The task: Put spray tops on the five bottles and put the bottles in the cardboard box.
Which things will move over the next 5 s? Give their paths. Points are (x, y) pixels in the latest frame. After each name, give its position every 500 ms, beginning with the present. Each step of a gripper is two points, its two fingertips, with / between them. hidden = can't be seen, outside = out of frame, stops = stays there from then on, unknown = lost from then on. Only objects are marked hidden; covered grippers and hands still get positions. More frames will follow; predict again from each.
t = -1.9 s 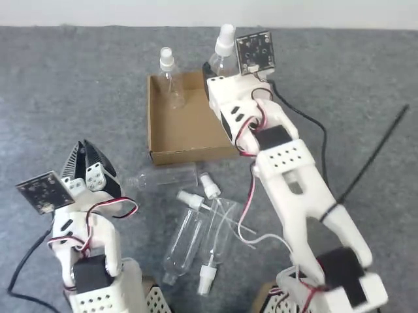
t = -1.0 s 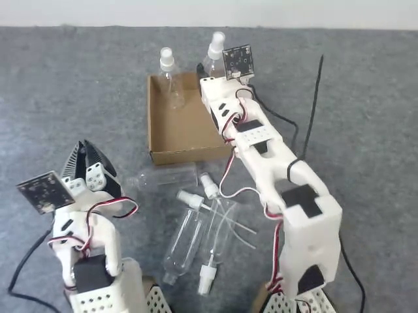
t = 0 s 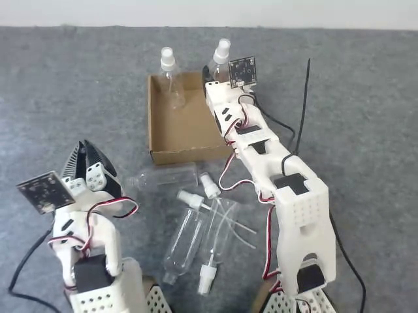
left gripper: (79, 141)/(85, 140) (79, 141)/(85, 140) (80, 140)/(86, 140) (80, 140)/(86, 140) (80, 140)/(86, 140) (80, 140)/(86, 140) (80, 140)/(86, 140) (74, 141)/(80, 140) (65, 143)/(71, 142) (56, 145)/(61, 143) (48, 147)/(54, 143)
right gripper: (206, 65)/(234, 63) (206, 66)/(242, 61) (207, 68)/(250, 60) (208, 75)/(251, 67) (207, 79)/(251, 70) (208, 84)/(252, 75) (213, 90)/(259, 81) (207, 111)/(254, 97) (195, 141)/(240, 121) (183, 172)/(225, 146) (176, 188)/(214, 155)

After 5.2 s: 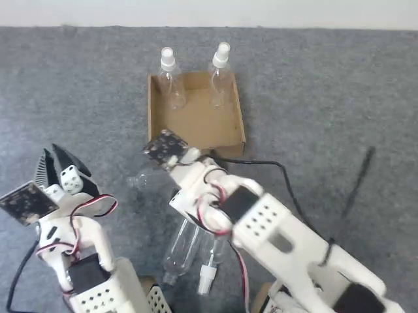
clear plastic bottle: (164, 177) hidden hidden hidden hidden hidden hidden hidden hidden hidden (251, 181)
right gripper: (175, 191)/(210, 155) (167, 204)/(175, 165) (161, 199)/(166, 161) (161, 196)/(166, 161) (164, 195)/(168, 161) (165, 193)/(169, 164) (167, 190)/(170, 166) (171, 190)/(176, 166) (179, 190)/(186, 165) (207, 188)/(218, 163) (252, 195)/(267, 172)

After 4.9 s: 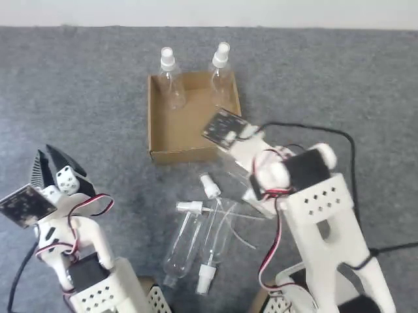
clear plastic bottle: (251, 181) hidden hidden hidden (303, 207) (303, 207) (303, 207) (303, 207) (303, 207) hidden hidden
right gripper: (247, 192)/(262, 170) (272, 205)/(287, 183) (298, 217)/(313, 196) (297, 218)/(312, 197) (296, 219)/(313, 197) (295, 220)/(320, 191) (292, 219)/(319, 188) (288, 216)/(317, 188) (284, 213)/(315, 188) (278, 219)/(310, 197) (274, 221)/(307, 198)

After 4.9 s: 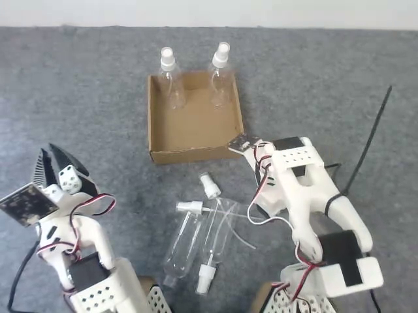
clear plastic bottle: hidden hidden hidden hidden (298, 209) (292, 215) (272, 215) (263, 190) (281, 177) (294, 168) (298, 167)
left gripper: (42, 148)/(49, 143) (42, 148)/(49, 143) (42, 148)/(49, 143) (43, 149)/(50, 143) (43, 149)/(50, 143) (43, 149)/(50, 143) (43, 149)/(50, 143) (43, 149)/(50, 143) (70, 146)/(78, 143) (96, 143)/(105, 142) (129, 149)/(138, 150)
right gripper: (274, 221)/(307, 198) (274, 220)/(306, 198) (281, 219)/(308, 199) (281, 215)/(303, 200) (274, 211)/(298, 196) (267, 205)/(293, 192) (252, 194)/(281, 183) (242, 173)/(272, 163) (262, 159)/(293, 154) (277, 150)/(308, 150) (281, 149)/(312, 149)

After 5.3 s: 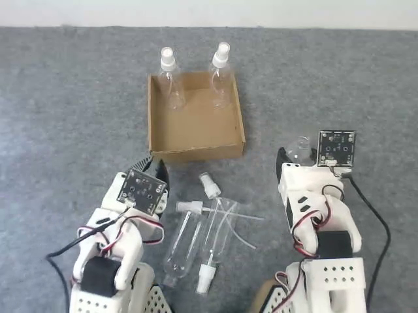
white spray top with tube: (219, 202) (219, 202) (219, 202) (219, 202) (219, 202) (219, 202) (218, 202) (218, 203) (217, 203) (214, 204) (211, 206)
left gripper: (152, 156)/(161, 159) (167, 163)/(176, 166) (186, 173)/(197, 175) (194, 179)/(206, 180) (197, 183)/(209, 181) (200, 186)/(212, 183) (201, 186)/(214, 183) (201, 187)/(216, 183) (202, 187)/(217, 183) (203, 188)/(215, 184) (200, 188)/(210, 185)

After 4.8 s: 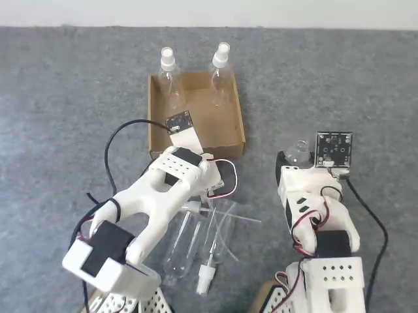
clear plastic bottle: (297, 169) (297, 169) (297, 169) (297, 169) (297, 169) (287, 171) (275, 173) (263, 176) (251, 177) (236, 191) (236, 191)
white spray top with tube: (212, 205) (210, 206) (200, 182) (185, 167) (178, 160) (170, 152) (162, 144) (153, 137) (152, 135) (155, 137) (163, 144)
clear bottle with white spray top: (214, 246) (212, 248) (204, 251) (214, 255) stops
clear plastic bottle: (185, 247) (184, 247) (176, 246) (185, 250) stops
left gripper: (202, 188)/(212, 185) (197, 189)/(208, 185) (184, 166)/(193, 160) (166, 149)/(176, 140) (159, 141)/(168, 135) (148, 135)/(156, 129) (137, 129)/(145, 122) (126, 124)/(133, 116) (124, 122)/(131, 115) (126, 122)/(134, 115) (135, 127)/(144, 120)
right gripper: (281, 151)/(312, 152) (281, 151)/(312, 152) (281, 151)/(312, 152) (281, 151)/(312, 152) (281, 151)/(312, 152) (271, 157)/(300, 152) (258, 163)/(286, 152) (246, 170)/(273, 153) (234, 173)/(258, 153) (217, 185)/(238, 162) (217, 186)/(238, 163)

